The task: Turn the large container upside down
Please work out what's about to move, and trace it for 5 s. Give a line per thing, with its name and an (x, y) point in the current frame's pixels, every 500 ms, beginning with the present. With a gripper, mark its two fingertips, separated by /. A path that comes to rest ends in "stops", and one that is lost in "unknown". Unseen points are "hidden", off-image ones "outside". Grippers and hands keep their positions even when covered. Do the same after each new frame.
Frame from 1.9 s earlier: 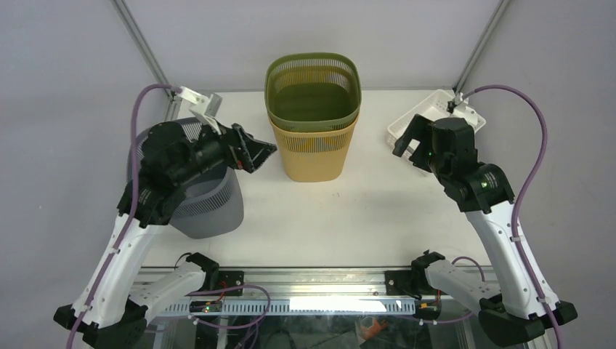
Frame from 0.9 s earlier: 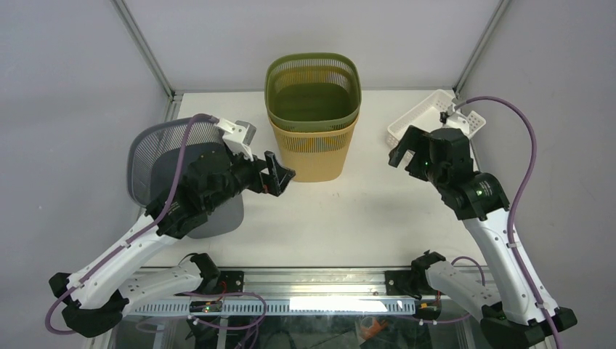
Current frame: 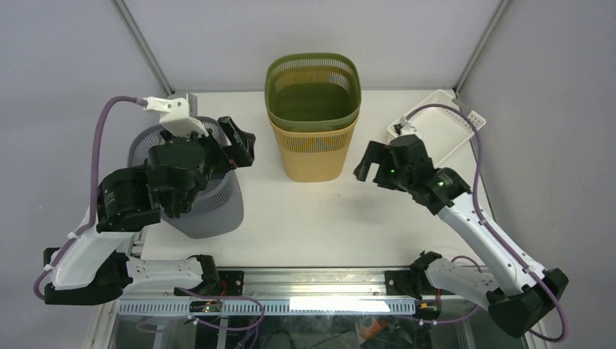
grey slotted bin: (186, 177) (186, 177) (186, 178) (186, 182) (239, 177) (295, 172) (307, 170) (319, 175) (321, 175) (321, 175) (313, 173)
green slotted bin: (313, 109) (311, 103) (306, 78) stops
yellow slotted bin: (313, 127) (311, 121) (306, 95) stops
robot's left gripper: (217, 141)/(254, 135) (210, 164)/(247, 158) (214, 175)/(250, 170) (215, 173)/(244, 166) (260, 158)/(262, 158) (321, 155)/(322, 155) (290, 151)/(292, 150) (276, 175)/(288, 171) (259, 176)/(284, 170) (258, 173)/(277, 169) (266, 172)/(285, 169)
robot's right gripper: (355, 171)/(382, 178) (293, 171)/(317, 176) (292, 120)/(313, 130) (330, 170)/(352, 177) (354, 173)/(379, 183) (383, 167)/(409, 179) (372, 170)/(401, 179) (358, 191)/(384, 199) (368, 165)/(393, 176) (355, 155)/(377, 165) (352, 153)/(369, 162)

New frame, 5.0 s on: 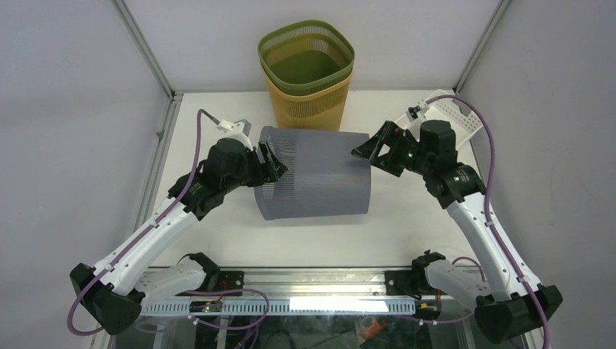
grey slotted bin: (313, 173) (329, 161) (340, 159) (343, 158) (323, 157) (293, 158) (279, 158) (266, 157) (231, 131) (209, 112) (208, 109)
robot's left gripper: (266, 172)/(285, 168) (275, 167)/(294, 162) (282, 174)/(307, 172) (266, 173)/(293, 171) (235, 153)/(263, 151) (216, 152)/(244, 151) (266, 166)/(288, 177) (325, 186)/(350, 204) (264, 162)/(291, 166) (252, 131)/(277, 130) (225, 139)/(252, 135)
robot's right gripper: (352, 152)/(369, 161) (360, 130)/(375, 140) (336, 133)/(347, 137) (346, 125)/(368, 133) (366, 133)/(386, 149) (274, 150)/(293, 163) (370, 158)/(391, 173) (376, 162)/(400, 179) (382, 167)/(406, 183) (383, 170)/(409, 186) (371, 172)/(398, 184)

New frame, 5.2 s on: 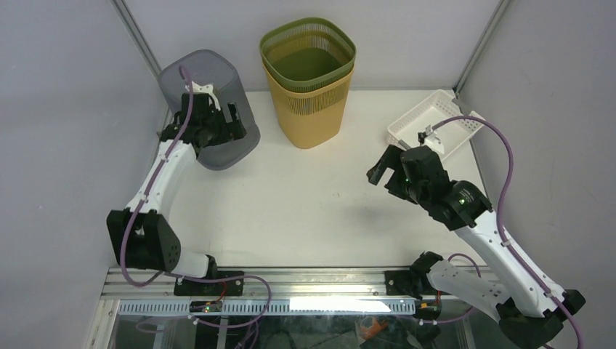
white perforated tray: (436, 131) (436, 131) (436, 131) (436, 131) (427, 136) (395, 158) (386, 181) (381, 181) (380, 180) (351, 181) (323, 182)
robot's left gripper: (219, 139)/(245, 132) (229, 114)/(255, 108) (247, 161)/(269, 158) (242, 175)/(265, 171) stops
robot's right gripper: (370, 172)/(397, 184) (379, 172)/(410, 180) (382, 157)/(411, 157) (384, 147)/(406, 138) (392, 148)/(400, 144) (347, 188)/(350, 185) (343, 215)/(371, 206) (326, 176)/(353, 185) (343, 188)/(343, 188) (343, 175)/(343, 175) (327, 193)/(327, 193)

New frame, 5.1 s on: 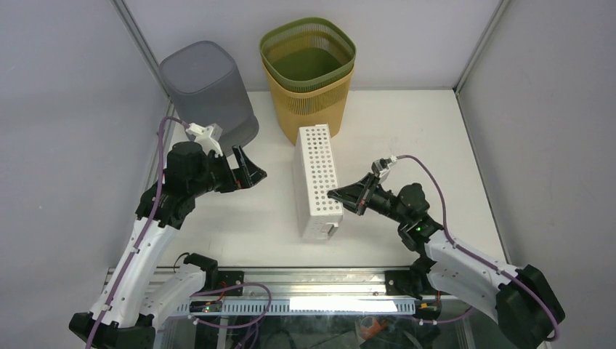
white perforated tray: (318, 182) (307, 186) (296, 190) (293, 192) (295, 191) (302, 189) (332, 181) (345, 190) (352, 180) (362, 163) (380, 150)
robot's left gripper: (242, 177)/(265, 173) (243, 176)/(266, 171) (256, 188)/(278, 184) (263, 186)/(284, 182) (271, 185)/(291, 181) (271, 184)/(291, 180) (271, 184)/(291, 180) (270, 184)/(290, 181) (256, 182)/(277, 175) (240, 179)/(261, 169) (243, 179)/(264, 169)
robot's right gripper: (327, 193)/(327, 193) (341, 187)/(343, 203) (357, 187)/(379, 200) (326, 195)/(348, 198) (302, 195)/(318, 194) (317, 190)/(317, 190) (362, 188)/(362, 188) (380, 183)/(395, 194) (304, 225)/(322, 219) (328, 196)/(348, 199) (321, 183)/(341, 185)

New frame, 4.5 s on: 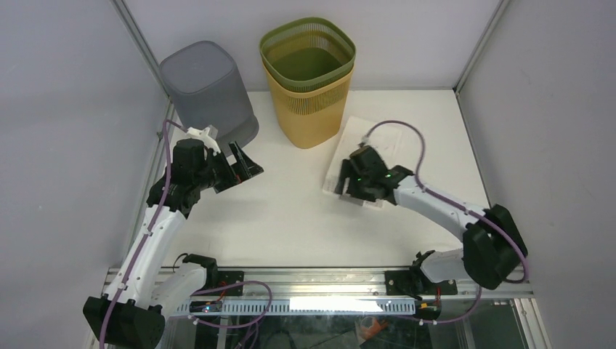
green slotted bin: (308, 74) (308, 74) (308, 74) (308, 74) (308, 74) (308, 74) (305, 77) (299, 82) (298, 87) (303, 92) (307, 97)
yellow slotted bin: (308, 93) (308, 93) (308, 93) (308, 93) (308, 93) (308, 93) (305, 96) (301, 102) (300, 108) (306, 118) (313, 128)
white perforated tray: (363, 162) (381, 150) (389, 141) (391, 135) (393, 127) (392, 125) (393, 125) (393, 125) (398, 117) stops
robot's left gripper: (240, 179)/(261, 169) (244, 179)/(264, 169) (261, 134)/(286, 131) (280, 58)/(308, 63) (299, 55)/(325, 65) (316, 71)/(337, 83) (332, 79)/(334, 80) (333, 81)/(333, 82) stops
robot's right gripper: (334, 192)/(354, 196) (321, 182)/(342, 184) (352, 153)/(372, 158) (343, 150)/(363, 155) (374, 147)/(391, 157) (381, 142)/(400, 152) (378, 146)/(396, 156) (351, 143)/(368, 154) (404, 155)/(414, 169) (361, 132)/(377, 143) (363, 103)/(379, 113)

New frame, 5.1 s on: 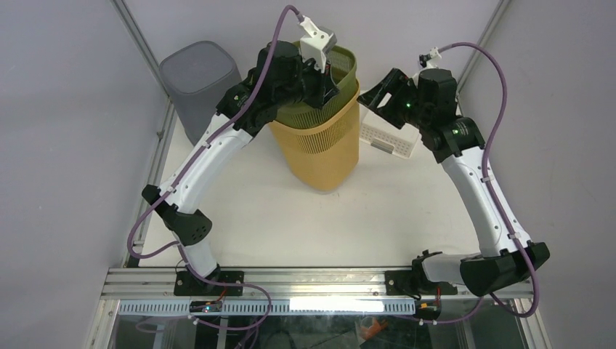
green slotted bin: (310, 97) (311, 86) (309, 60) (300, 64) (234, 56) (242, 64) (279, 114) (289, 154) (298, 179) (289, 188) (298, 189)
yellow slotted bin: (315, 131) (319, 132) (321, 132) (313, 137) (307, 119) (311, 97) (314, 92) stops
robot's left gripper: (337, 89)/(338, 89) (349, 88)/(350, 89) (348, 61)/(349, 61) (301, 39)/(302, 39) (199, 32)/(200, 33) (199, 40)/(200, 41) (279, 103)/(280, 104) (278, 123)/(279, 124) (298, 158)/(298, 158) (266, 155)/(266, 154) (263, 161)/(263, 160)
robot's right gripper: (359, 98)/(375, 109) (355, 117)/(371, 129) (358, 123)/(370, 133) (359, 120)/(362, 122) (354, 105)/(354, 105) (357, 85)/(358, 85) (355, 70)/(370, 80) (359, 79)/(386, 93) (377, 162)/(404, 171) (363, 177)/(384, 188) (344, 189)/(357, 203)

